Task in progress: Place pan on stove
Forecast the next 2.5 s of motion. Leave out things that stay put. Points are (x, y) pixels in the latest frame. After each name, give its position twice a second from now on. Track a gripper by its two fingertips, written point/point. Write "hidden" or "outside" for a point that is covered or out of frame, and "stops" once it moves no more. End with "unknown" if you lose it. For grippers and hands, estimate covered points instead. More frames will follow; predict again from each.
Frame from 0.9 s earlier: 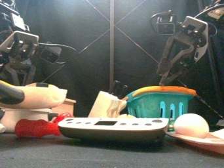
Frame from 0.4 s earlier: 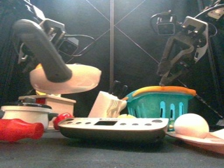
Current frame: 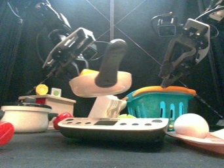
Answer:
cream pan with gray handle: (103, 79) (121, 88) (117, 99) (115, 102) stops
yellow toy food: (90, 75) (106, 82) (102, 94) (101, 96) stops
left gripper: (76, 81)/(81, 79) (89, 92)/(94, 90) (95, 102)/(100, 99) (92, 103)/(106, 98) (91, 98)/(105, 92) (91, 92)/(102, 85)
right gripper: (162, 86)/(165, 88) (163, 88)/(166, 89) (163, 88)/(167, 90) (164, 89)/(167, 90) (165, 92)/(168, 93) (167, 95)/(170, 96)

